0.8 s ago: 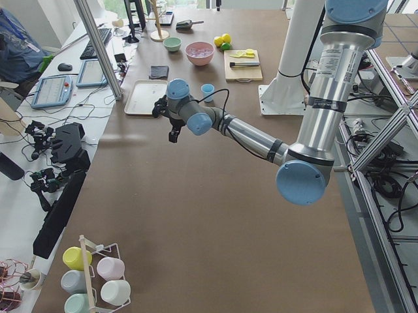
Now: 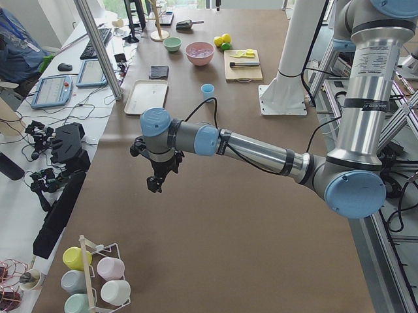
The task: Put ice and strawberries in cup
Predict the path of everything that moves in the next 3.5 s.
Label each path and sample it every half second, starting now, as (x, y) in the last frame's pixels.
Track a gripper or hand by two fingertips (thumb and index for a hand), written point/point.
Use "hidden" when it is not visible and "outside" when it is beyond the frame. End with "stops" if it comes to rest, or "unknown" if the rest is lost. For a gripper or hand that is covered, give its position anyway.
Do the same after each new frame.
human hand on the left: outside outside outside outside outside (29, 59)/(33, 62) (40, 60)/(44, 62) (47, 61)/(51, 63)
robot's left gripper: (160, 192)/(175, 174) (168, 223)/(184, 204) (177, 243)/(190, 221) (181, 248)/(193, 225) (182, 249)/(194, 226) stops

